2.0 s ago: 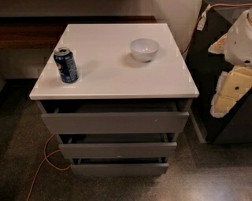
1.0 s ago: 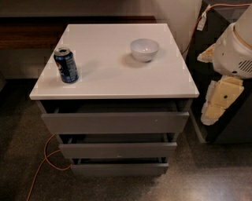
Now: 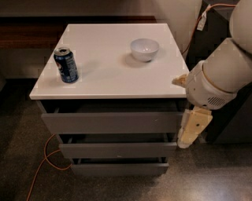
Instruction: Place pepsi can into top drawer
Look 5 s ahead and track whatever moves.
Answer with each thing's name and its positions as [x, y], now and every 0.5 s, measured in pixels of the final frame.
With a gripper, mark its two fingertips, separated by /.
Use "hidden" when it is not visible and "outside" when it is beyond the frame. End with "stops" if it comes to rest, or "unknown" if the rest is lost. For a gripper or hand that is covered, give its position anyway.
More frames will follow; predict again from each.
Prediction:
robot gripper: [182, 146]/[173, 82] [175, 152]/[165, 91] [167, 157]/[156, 97] [159, 159]/[148, 102] [155, 158]/[143, 105] [150, 158]/[139, 108] [146, 154]/[136, 108] [143, 149]/[134, 107] [138, 141]/[133, 109] [137, 138]/[133, 112] [135, 134]/[133, 115]

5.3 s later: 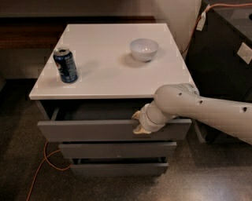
gray top drawer: [115, 121] [114, 124] [114, 126] [114, 128] [114, 130] [114, 133] [114, 133] [114, 136] [114, 138] [114, 140] [113, 140]
robot gripper: [134, 132]/[133, 117] [133, 136]/[132, 123] [133, 138]/[131, 126] [131, 141]/[129, 130] [130, 145]/[128, 134] [129, 151]/[127, 140] [129, 152]/[127, 141] [128, 157]/[127, 146] [128, 161]/[126, 150] [128, 164]/[126, 153] [128, 164]/[126, 154]

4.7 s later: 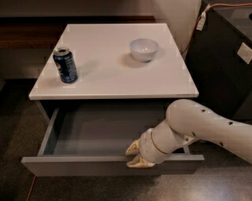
robot gripper: [128, 164]/[126, 154] [127, 165]/[126, 154] [127, 166]/[126, 155] [127, 166]/[126, 155] [127, 166]/[126, 155] [127, 166]/[126, 155] [127, 166]/[126, 155] [129, 174]/[126, 156] [131, 185]/[123, 152] [134, 197]/[119, 147] [132, 199]/[117, 138]

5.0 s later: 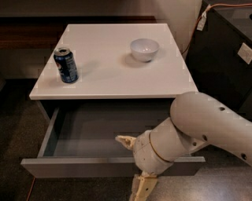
robot gripper: [132, 199]/[117, 138] [125, 189]/[112, 122] [113, 163]/[106, 102] [108, 150]/[106, 92] [102, 137]/[106, 82] [98, 131]/[105, 79] [93, 119]/[103, 71] [86, 104]/[100, 63] [83, 96]/[99, 58] [78, 87]/[96, 53] [70, 80]/[90, 49]

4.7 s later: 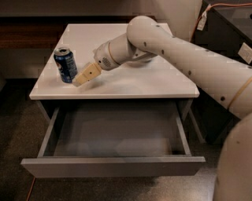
blue Pepsi can: [66, 65] [66, 65] [66, 65] [65, 65] [61, 66] [58, 72] [57, 79] [63, 88] [73, 100] [85, 111] [98, 118]
robot gripper: [75, 84]/[94, 51] [68, 78]/[88, 48] [62, 74]/[80, 47] [56, 73]/[71, 50] [50, 71]/[58, 56] [45, 77]/[54, 61] [44, 84]/[52, 67] [49, 95]/[57, 76] [59, 107]/[67, 89] [70, 117]/[78, 100] [84, 124]/[91, 107]

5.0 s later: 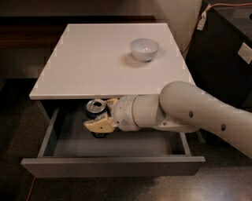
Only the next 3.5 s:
blue Pepsi can: [98, 118] [105, 122] [112, 125] [117, 127] [117, 128] stops
robot gripper: [84, 124]/[91, 107] [93, 127]/[99, 111] [101, 130]/[107, 115] [107, 132]/[112, 118] [107, 133]/[111, 119] [107, 133]/[111, 120] stops

